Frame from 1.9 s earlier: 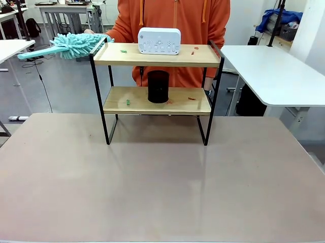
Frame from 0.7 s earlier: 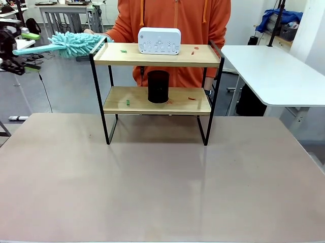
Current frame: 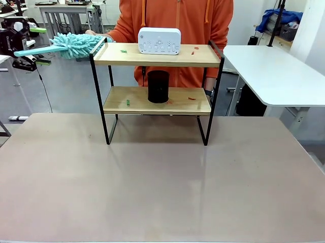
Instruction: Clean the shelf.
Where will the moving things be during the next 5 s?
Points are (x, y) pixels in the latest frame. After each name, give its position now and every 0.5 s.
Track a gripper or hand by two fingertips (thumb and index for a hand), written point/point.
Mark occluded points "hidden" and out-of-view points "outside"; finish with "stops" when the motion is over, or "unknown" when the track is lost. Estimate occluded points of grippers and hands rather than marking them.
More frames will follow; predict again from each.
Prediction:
turquoise microfiber duster: (68, 46) (68, 46) (65, 43) (44, 39) (7, 58) (6, 69) (5, 76) (6, 80) (7, 90) (12, 106) (46, 118)
black cylindrical cup: (158, 87) (158, 87) (158, 87) (158, 87) (158, 87) (158, 87) (158, 87) (162, 75) (173, 45) (181, 20) (182, 17)
hand on the left: (86, 32)/(80, 42) (86, 32)/(80, 42) (90, 44)/(84, 53) (109, 96)/(105, 102) (138, 94)/(136, 102) (134, 93)/(133, 102) (132, 92)/(130, 101) (131, 92)/(129, 101) (130, 93)/(128, 101) stops
hand on the right: (206, 100)/(207, 107) (206, 100)/(208, 107) (207, 102)/(209, 109) (210, 107)/(212, 114) (207, 103)/(208, 110) (204, 97)/(206, 105) (185, 84)/(188, 90) (161, 61)/(170, 62) (168, 37)/(182, 32) (172, 17)/(191, 7) (173, 13)/(192, 5)
robot's left gripper: (53, 41)/(56, 56) (56, 48)/(57, 51) (56, 48)/(56, 52) (14, 34)/(16, 39) outside outside outside outside outside outside outside

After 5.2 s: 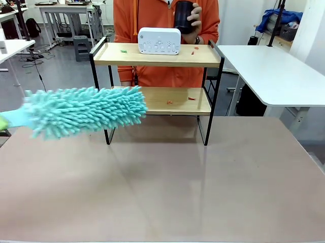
turquoise microfiber duster: (63, 114) (71, 115) (77, 103) (94, 98) (105, 100) (117, 105) (152, 108) (154, 112) (147, 117) (141, 121) (133, 121)
black cylindrical cup: (184, 17) (187, 15) (200, 15) stops
green paper scrap: hidden hidden hidden (128, 102) (128, 102) hidden (179, 103) (186, 114) (194, 128) (202, 141) (202, 141)
orange paper scrap: (169, 102) (169, 102) (169, 102) (169, 102) (169, 102) (169, 102) (175, 106) (186, 109) (198, 112) (210, 114) (210, 114)
dark red paper scrap: (192, 99) (192, 99) (192, 99) (192, 99) (192, 99) (192, 99) (192, 99) (195, 112) (198, 128) (202, 144) (202, 144)
hand on the left: (129, 95)/(127, 103) (135, 93)/(133, 101) (145, 93)/(143, 102) (149, 94)/(147, 102) stops
hand on the right: (175, 13)/(193, 5) (179, 7)/(197, 3) (193, 6)/(211, 3) (196, 7)/(212, 4) (194, 7)/(210, 4) stops
robot's left gripper: (4, 130)/(5, 131) (24, 132)/(24, 133) (54, 119)/(52, 120) (84, 112)/(81, 113) (98, 121)/(95, 121) (110, 125)/(107, 125) (144, 128)/(140, 128) (174, 133)/(170, 132) (157, 141)/(154, 139) (120, 143)/(117, 142) (113, 144)/(111, 143)

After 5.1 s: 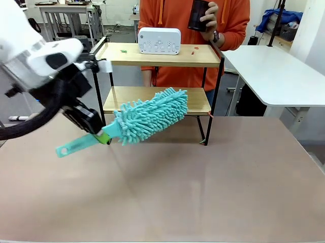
turquoise microfiber duster: (132, 121) (126, 124) (98, 118) (101, 117) (124, 120) (164, 111) (179, 113) (171, 122) (162, 145) (148, 128) (68, 102)
orange paper scrap: (210, 114) (210, 114) (210, 114) (210, 114) (210, 114) (210, 114) hidden hidden hidden (199, 153) (199, 153)
robot's left gripper: (108, 142)/(106, 141) (99, 143)/(97, 142) (81, 140)/(79, 140) (57, 135)/(55, 135) (98, 139)/(96, 138) (148, 128)/(145, 127) (160, 129)/(157, 128) (151, 136)/(149, 135) (128, 157)/(127, 155) (116, 138)/(114, 136) (20, 125)/(20, 125)

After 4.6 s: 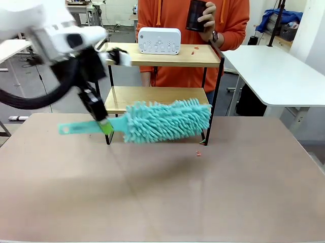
turquoise microfiber duster: (145, 123) (48, 97) (20, 90) (2, 77) (2, 76) (2, 76) (2, 76) (2, 62) (3, 20) (20, 6) (48, 10)
black cylindrical cup: (196, 16) (195, 16) (193, 17) hidden (157, 84) stops
white device with buttons: (159, 41) (159, 41) (159, 41) (159, 41) (159, 41) (159, 41) (160, 33) (169, 5) (182, 1) (182, 1) (185, 1)
hand on the left: (148, 94)/(146, 102) (148, 94)/(146, 102) (147, 94)/(145, 102) (146, 94)/(144, 102) (145, 93)/(143, 102) (144, 93)/(142, 102) (140, 93)/(138, 101) (135, 93)/(133, 102) stops
hand on the right: (191, 8)/(206, 5) (190, 8)/(205, 5) (188, 9)/(202, 6) (174, 38)/(177, 42) (164, 61)/(169, 62) (158, 52)/(160, 55) (157, 21)/(155, 25) (172, 2)/(166, 1) (189, 2)/(175, 1) (190, 2)/(175, 1) (192, 1)/(177, 0)
robot's left gripper: (107, 131)/(106, 130) outside outside outside outside outside outside outside outside (43, 17)/(40, 21) (39, 11)/(36, 15)

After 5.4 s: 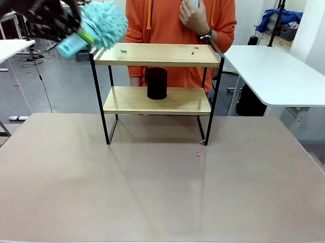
turquoise microfiber duster: (95, 28) (109, 37) (123, 46) (144, 48) (159, 52) (173, 55) (154, 63) (122, 66) (58, 30) (13, 80) (7, 101)
white device with buttons: (192, 1) (199, 1) (206, 1) (209, 1) (210, 1) (210, 1) (210, 1) (211, 1) (210, 1) (207, 1) (203, 1)
green paper scrap: (123, 51) hidden hidden hidden hidden hidden hidden hidden hidden hidden (47, 147)
red paper scrap: (197, 48) (197, 48) (197, 48) (197, 48) hidden hidden hidden (210, 140) stops
red paper scrap: (192, 53) (192, 53) (192, 53) (192, 53) hidden hidden hidden (186, 165) stops
hand on the right: (200, 1)/(184, 0) (207, 0)/(191, 0) (215, 0)/(199, 0) (218, 0)/(201, 0) (218, 0)/(202, 0) (219, 0)/(202, 0) (219, 0)/(202, 0) (219, 0)/(203, 0) (218, 0)/(201, 0) (215, 0)/(199, 0) (212, 0)/(195, 0)
robot's left gripper: (94, 43)/(91, 46) (109, 54)/(105, 56) (120, 62)/(116, 64) (153, 62)/(149, 64) (184, 66)/(180, 68) (185, 64)/(181, 66) (130, 78)/(126, 79) (103, 79)/(100, 81) outside outside outside

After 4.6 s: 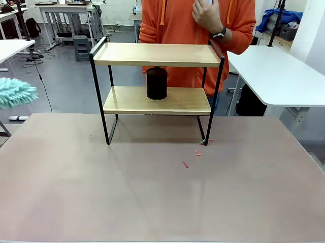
turquoise microfiber duster: (6, 94) (8, 103) (7, 103) (6, 103) (6, 103) (9, 95) (14, 83) (19, 71) (23, 58) (28, 46) (33, 33)
white device with buttons: (206, 1) (203, 1) (179, 13) (162, 27) (158, 39) stops
hand on the right: (215, 0)/(198, 0) (211, 0)/(194, 0) (182, 6)/(172, 9) (161, 14)/(160, 21) (163, 21)/(168, 31) (179, 28)/(182, 35) (184, 42)/(187, 49) (189, 55)/(191, 62) (193, 68)/(195, 76) (198, 81)/(199, 89) (202, 95)/(204, 103)
robot's right gripper: outside outside outside outside outside outside (318, 90)/outside outside outside outside (298, 75)/(309, 53)

